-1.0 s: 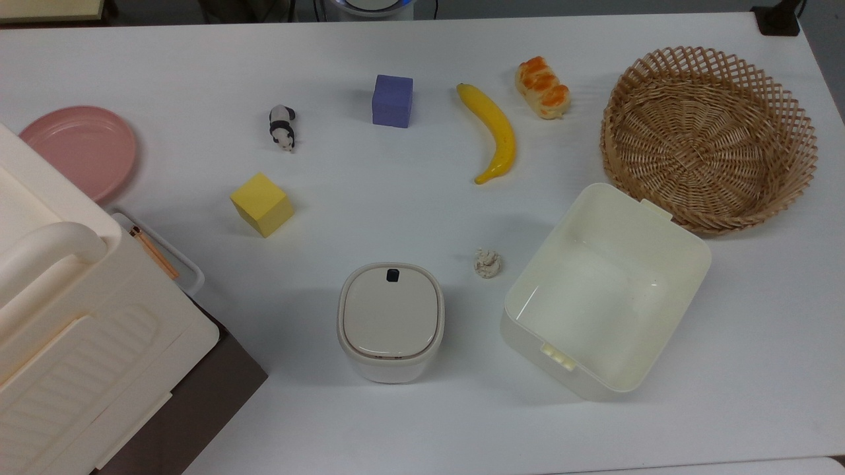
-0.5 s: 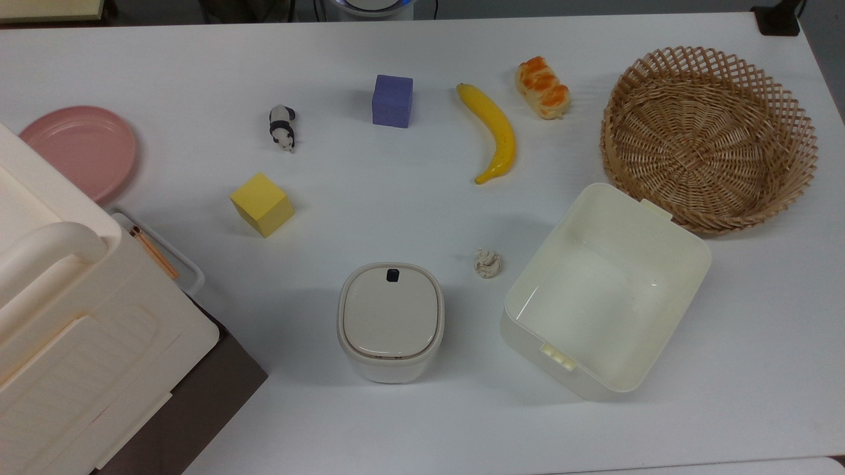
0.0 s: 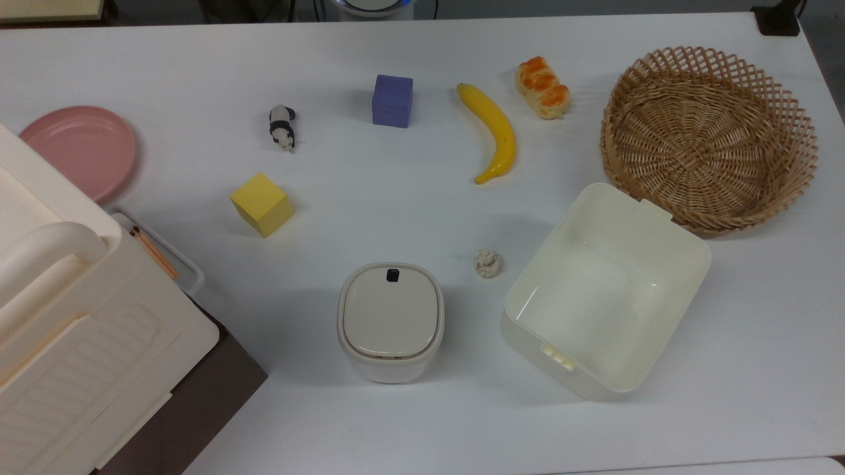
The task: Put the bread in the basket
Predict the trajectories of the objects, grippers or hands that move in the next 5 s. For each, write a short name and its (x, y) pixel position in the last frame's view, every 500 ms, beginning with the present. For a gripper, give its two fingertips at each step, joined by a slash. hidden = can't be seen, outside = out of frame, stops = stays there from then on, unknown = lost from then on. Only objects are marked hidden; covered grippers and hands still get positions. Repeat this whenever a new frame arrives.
gripper: outside outside (223, 1)/(297, 3) (287, 35)/(358, 30) (387, 52)/(452, 36) (465, 49)/(513, 23) (497, 72)/(537, 47) (498, 83)/(538, 58) (498, 93)/(537, 70) (513, 89)/(552, 66) (515, 77)/(555, 54)

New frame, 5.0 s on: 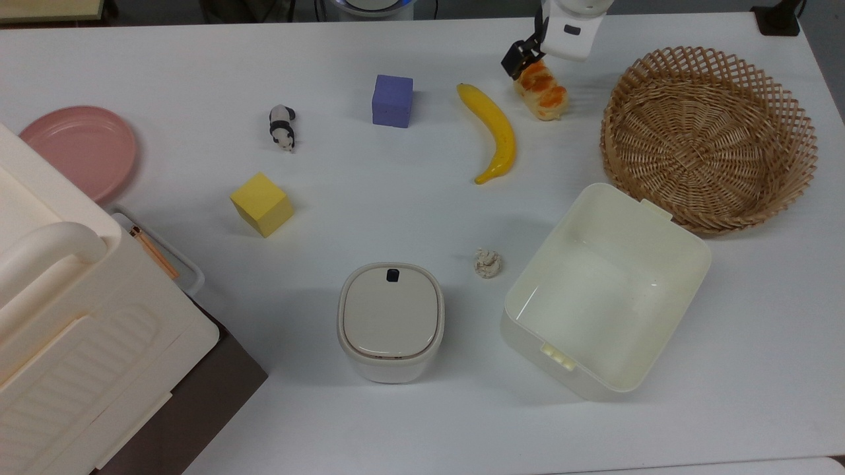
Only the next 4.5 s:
toy bread loaf: (540, 90) (540, 91) (545, 86) (546, 66) (538, 42) (559, 39) (626, 63) (658, 119) (649, 143) (645, 146)
gripper: (515, 77)/(556, 54) (526, 82)/(565, 59) (533, 89)/(554, 77) (540, 68)/(546, 65) (530, 29)/(537, 25) (542, 25)/(551, 22) (616, 49)/(631, 45) (655, 96)/(676, 93) (653, 97)/(707, 90) (535, 44)/(604, 42)

